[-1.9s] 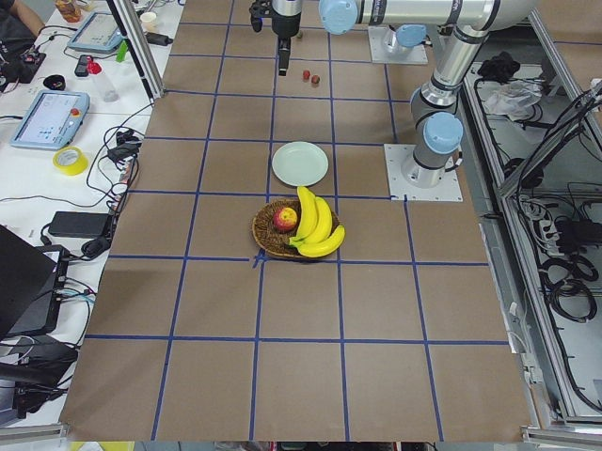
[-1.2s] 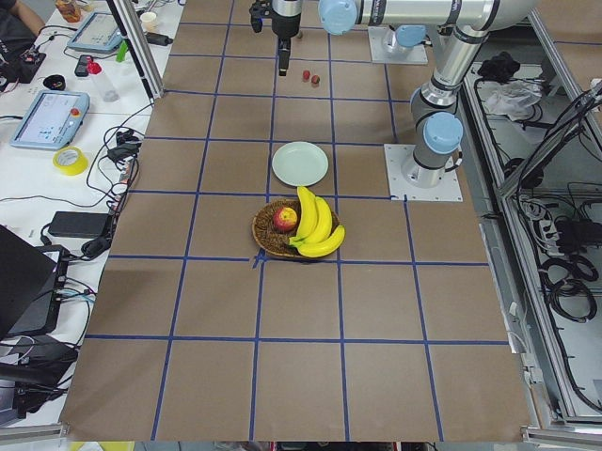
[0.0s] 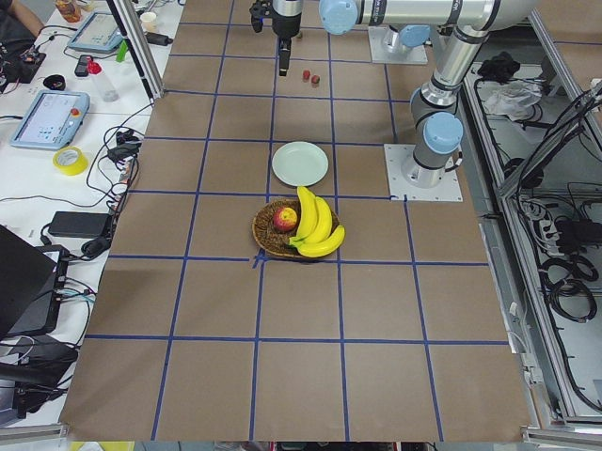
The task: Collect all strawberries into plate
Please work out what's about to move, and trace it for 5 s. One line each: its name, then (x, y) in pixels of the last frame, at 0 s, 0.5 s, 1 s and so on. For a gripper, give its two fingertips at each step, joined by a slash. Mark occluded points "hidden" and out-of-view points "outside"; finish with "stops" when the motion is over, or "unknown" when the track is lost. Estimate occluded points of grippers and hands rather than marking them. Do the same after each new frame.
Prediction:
red strawberry: (307, 75) (307, 75) (307, 75) (307, 75) (305, 75) (303, 74) (302, 73) (298, 81) (293, 93) (289, 105) (288, 110)
robot's right gripper: (279, 18)/(284, 7) (293, 55)/(296, 43) (297, 72)/(300, 60) (299, 78)/(303, 66) (307, 82)/(309, 71) (306, 82)/(308, 73) (304, 80)/(306, 75) (291, 73)/(292, 69) (286, 90)/(288, 86) (286, 111)/(289, 106) (290, 117)/(293, 112)

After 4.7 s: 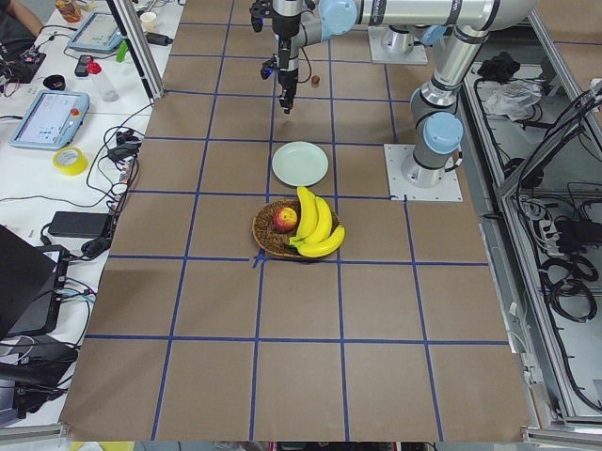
robot's left gripper: (283, 76)/(283, 56) (283, 77)/(283, 57) (284, 79)/(284, 59) (284, 78)/(284, 58) (285, 77)/(285, 58) (285, 78)/(285, 59) (286, 81)/(286, 62) (291, 85)/(290, 67) stops
robot's right gripper: (287, 114)/(290, 109) (292, 118)/(294, 113) (293, 119)/(296, 114) (293, 116)/(297, 108) (292, 78)/(297, 65) (300, 71)/(306, 58) (306, 81)/(311, 70) (311, 86)/(317, 75) (313, 86)/(316, 79) (310, 82)/(312, 78) (300, 86)/(301, 81)

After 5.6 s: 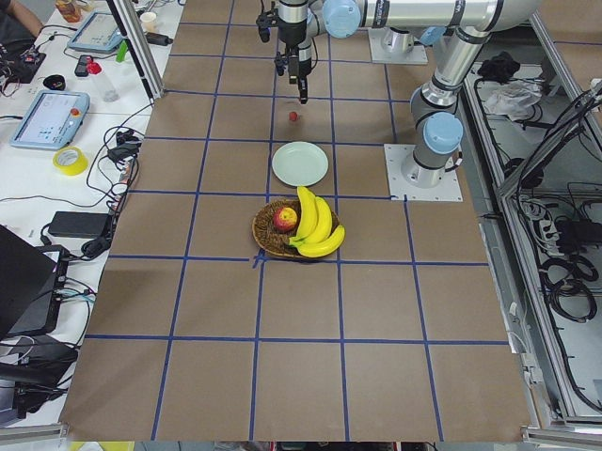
robot's right gripper: (303, 104)/(303, 99) (303, 110)/(302, 103) (292, 90)/(291, 78) (275, 49)/(277, 38) (276, 24)/(278, 13) (294, 33)/(297, 23) (301, 40)/(304, 31) (300, 40)/(302, 32) (297, 38)/(298, 34) (281, 44)/(282, 40) (278, 80)/(278, 75)

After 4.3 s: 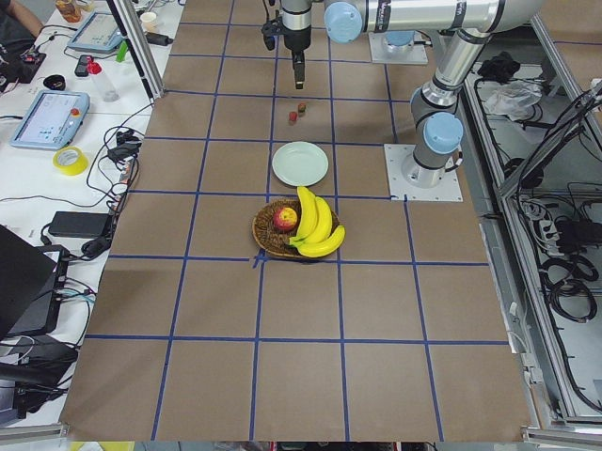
red strawberry: hidden hidden (285, 99) (289, 104) (298, 114) (305, 120) (308, 121) stops
robot's left gripper: (299, 90)/(297, 72) (299, 90)/(297, 72) (299, 91)/(296, 72) (299, 91)/(296, 73) (299, 91)/(296, 73) (299, 91)/(297, 73) (298, 91)/(296, 72) (293, 95)/(291, 77) (293, 104)/(291, 85) (299, 113)/(298, 95) (305, 121)/(306, 103)
robot's right gripper: (289, 38)/(290, 33) (278, 61)/(279, 56) (281, 95)/(282, 90) (290, 113)/(292, 107) (299, 121)/(301, 115) (301, 122)/(304, 110) (294, 79)/(297, 65) (279, 18)/(280, 6) outside outside outside

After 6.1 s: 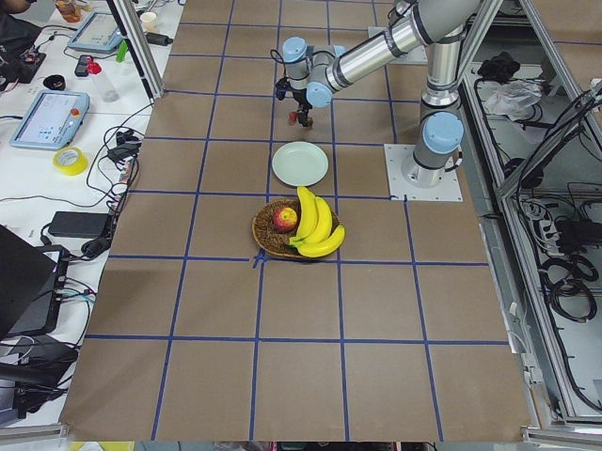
red strawberry: (309, 122) (306, 117) (302, 111) (298, 105) (298, 123) (297, 142) (297, 151) stops
robot's left gripper: (306, 127)/(309, 111) (307, 127)/(310, 117) (306, 124)/(308, 118) (297, 110)/(299, 105) (292, 128)/(293, 121) (298, 152)/(297, 145) (302, 166)/(301, 160) (292, 171)/(289, 153) (276, 148)/(276, 130) (279, 126)/(276, 109) (288, 116)/(281, 100)

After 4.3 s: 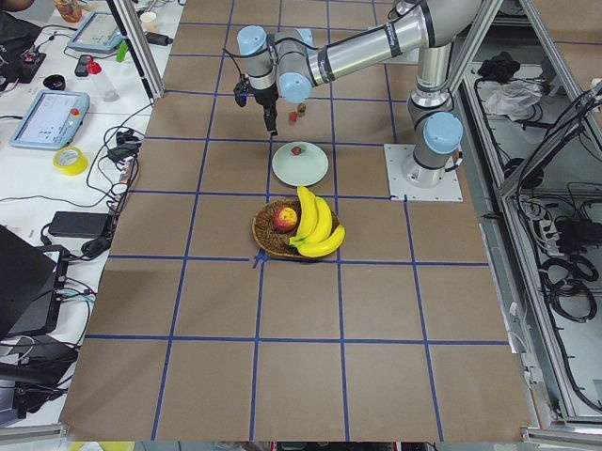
red strawberry: (293, 116) (293, 116) hidden hidden hidden (277, 116) (281, 128) (287, 151) (293, 175) stops
robot's left gripper: (275, 136)/(275, 118) (285, 119)/(279, 103) (291, 121)/(284, 104) (294, 124)/(287, 109) (293, 121)/(290, 115) (284, 118)/(281, 112) (277, 137)/(275, 132) (290, 165)/(289, 158) (292, 168)/(290, 152) (281, 146)/(280, 129) (289, 116)/(288, 101)

